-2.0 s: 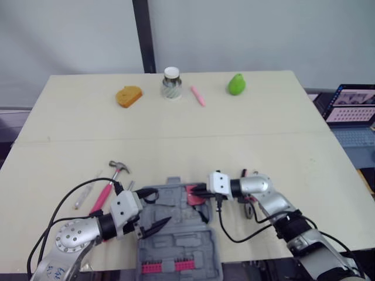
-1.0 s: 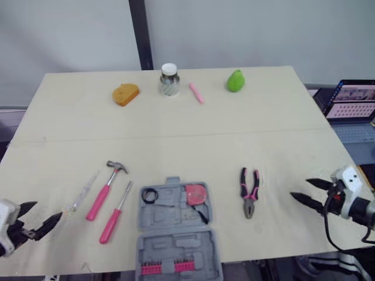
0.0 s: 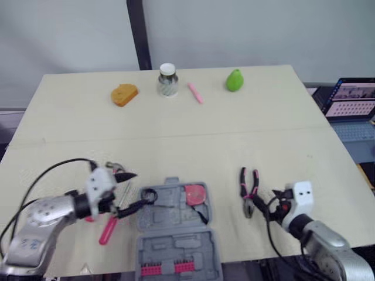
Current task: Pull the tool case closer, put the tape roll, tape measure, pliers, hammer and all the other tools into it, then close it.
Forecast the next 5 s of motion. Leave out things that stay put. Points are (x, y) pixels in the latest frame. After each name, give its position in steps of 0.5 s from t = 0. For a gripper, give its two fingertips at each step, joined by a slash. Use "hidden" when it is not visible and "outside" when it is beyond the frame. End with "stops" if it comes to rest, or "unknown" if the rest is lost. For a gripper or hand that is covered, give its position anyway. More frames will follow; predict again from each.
pink and black pliers: (249, 193) (254, 196) (254, 196) (254, 196) (254, 196) (253, 195) (238, 191) (214, 186) (191, 192) (166, 218) (167, 215)
clear voltage tester screwdriver: (84, 192) (88, 189) hidden hidden hidden (88, 190) (87, 190) (84, 192) (82, 194) (78, 197) (77, 197)
left gripper: (138, 174)/(149, 201) (175, 183)/(178, 216) (180, 187)/(183, 220) (182, 188)/(185, 221) (183, 188)/(186, 221) (184, 188)/(187, 221) (167, 194)/(173, 225) (138, 203)/(150, 231) (116, 215)/(133, 241) (105, 231)/(127, 258) (106, 230)/(128, 256)
right gripper: (272, 190)/(251, 196) (261, 200)/(238, 200) (262, 206)/(243, 207) (260, 208)/(237, 211) (259, 209)/(238, 212) (257, 209)/(239, 210) (244, 201)/(233, 203) (226, 189)/(221, 194) (206, 190)/(206, 197) (183, 212)/(183, 219) (184, 210)/(184, 216)

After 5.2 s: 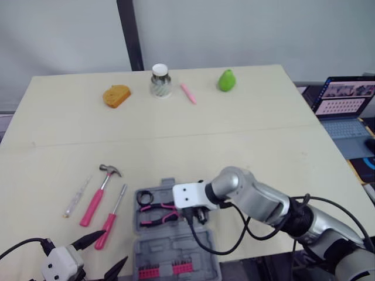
left gripper: (106, 230)/(128, 256) (106, 229)/(128, 253) (109, 227)/(131, 252) (110, 225)/(131, 249) (111, 222)/(133, 246) (111, 222)/(133, 246) (111, 218)/(132, 241) (119, 216)/(131, 231) (131, 230)/(133, 233) (135, 228)/(137, 231) (139, 226)/(141, 229)
right gripper: (185, 208)/(185, 215) (182, 212)/(182, 219) (181, 211)/(181, 218) (171, 208)/(172, 220) (149, 209)/(150, 212) (149, 209)/(150, 212) (157, 203)/(158, 206) (193, 199)/(193, 201) (218, 221)/(217, 223) (215, 223)/(213, 225) (211, 224)/(210, 226)

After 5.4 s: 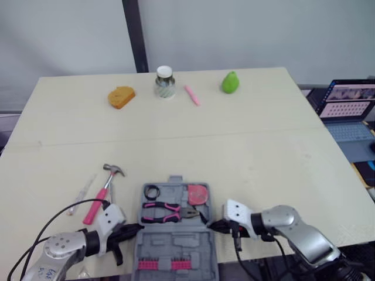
grey plastic tool case: (176, 232) (177, 224) (178, 216) (178, 209) (179, 204) (179, 205) stops
pink and black pliers: (169, 212) (170, 206) (172, 199) (172, 192) stops
pink tape measure: (197, 194) (198, 189) (199, 182) (198, 175) (198, 171) stops
black tape roll: (152, 192) (153, 187) (155, 180) (155, 174) stops
left gripper: (142, 225)/(145, 227) (144, 218)/(146, 220) (146, 211)/(148, 212) (147, 203)/(149, 205) (148, 198)/(149, 200) (148, 199)/(150, 201) (148, 201)/(150, 203) (148, 202)/(149, 204) (148, 202)/(149, 204) (148, 202)/(149, 204) (119, 199)/(127, 205)
right gripper: (209, 225)/(207, 227) (208, 219)/(207, 220) (208, 210)/(207, 212) (208, 202)/(206, 204) (208, 196)/(207, 198) (208, 196)/(207, 198) (208, 198)/(207, 200) (208, 198)/(207, 200) (208, 198)/(207, 200) (208, 198)/(207, 200) (238, 189)/(234, 194)

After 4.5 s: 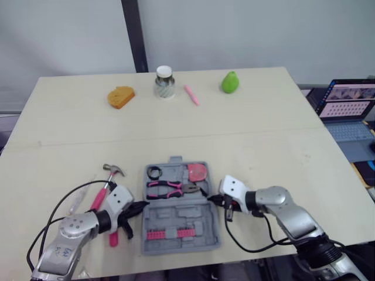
grey plastic tool case: (179, 207) (179, 207) (179, 207) (179, 207) (179, 207) (181, 206) (184, 205) (185, 204) (187, 204) stops
pink and black pliers: (172, 190) (172, 190) (172, 190) (172, 190) (172, 190) (174, 189) (177, 188) (178, 187) (180, 187) (184, 186) (184, 186)
clear voltage tester screwdriver: (81, 195) (81, 195) (81, 195) (81, 196) (81, 196) (84, 194) (89, 190) (91, 188) (93, 186) (97, 183) (97, 183)
pink-handled screwdriver: (112, 215) (112, 215) (112, 215) (112, 215) (112, 215) (114, 214) (118, 211) (119, 209) (121, 207) (124, 205) (125, 204)
pink tape measure: (197, 173) (197, 172) (196, 172) (196, 172) (196, 172) (198, 172) (202, 172) (204, 172) (206, 172) (210, 172) (210, 172)
black tape roll: (155, 173) (154, 173) (154, 173) (154, 173) (154, 173) (156, 172) (160, 171) (161, 170) (163, 169) (167, 168) (168, 168)
left gripper: (148, 202)/(149, 204) (119, 199)/(127, 205) (90, 197)/(104, 206) (62, 194)/(82, 206) (49, 192)/(71, 205) (54, 191)/(76, 204) (56, 191)/(79, 204) (58, 190)/(80, 203) (59, 189)/(81, 203) (60, 188)/(82, 201) (62, 188)/(84, 201)
right gripper: (208, 198)/(207, 200) (238, 189)/(234, 194) (267, 180)/(261, 188) (293, 176)/(283, 185) (304, 175)/(291, 185) (303, 173)/(289, 184) (300, 172)/(287, 183) (299, 171)/(286, 182) stops

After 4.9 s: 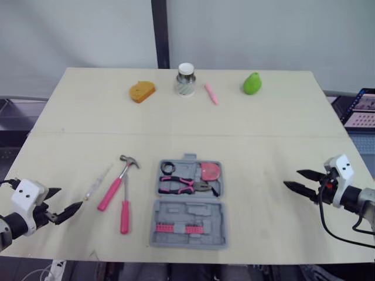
left gripper: (62, 188)/(83, 201) (65, 185)/(86, 198) (88, 186)/(114, 189) (106, 197)/(133, 197) (103, 198)/(127, 200) (86, 183)/(111, 191) (82, 165)/(103, 174) (84, 172)/(103, 182) (89, 171)/(107, 182) (92, 172)/(105, 180) (95, 173)/(102, 177)
right gripper: (296, 171)/(283, 181) (296, 172)/(284, 183) (257, 153)/(250, 169) (226, 151)/(229, 177) (220, 150)/(225, 179) (222, 152)/(226, 180) (219, 155)/(220, 185) (222, 153)/(221, 183) (223, 153)/(221, 183) (224, 152)/(222, 182) (225, 151)/(223, 181)

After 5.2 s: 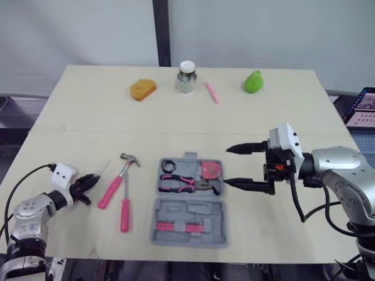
clear voltage tester screwdriver: (95, 176) (110, 175) (125, 175) (143, 180) (162, 189) (182, 198) (189, 203) (189, 204) (189, 202) stops
left gripper: (97, 174)/(100, 176) (114, 173)/(117, 177) (131, 172)/(133, 178) (148, 178)/(150, 183) (164, 187)/(166, 192) (180, 196)/(182, 201) (188, 202)/(190, 206) (190, 202)/(191, 206) (192, 197)/(195, 213) (190, 194)/(193, 208) (185, 194)/(187, 197)
right gripper: (226, 150)/(223, 181) (230, 156)/(228, 186) (234, 161)/(233, 192) (238, 165)/(237, 196) (241, 169)/(241, 201) (245, 173)/(245, 205) (247, 175)/(246, 207) (247, 174)/(246, 207) (248, 174)/(247, 207) (248, 172)/(247, 204) (247, 169)/(246, 201)

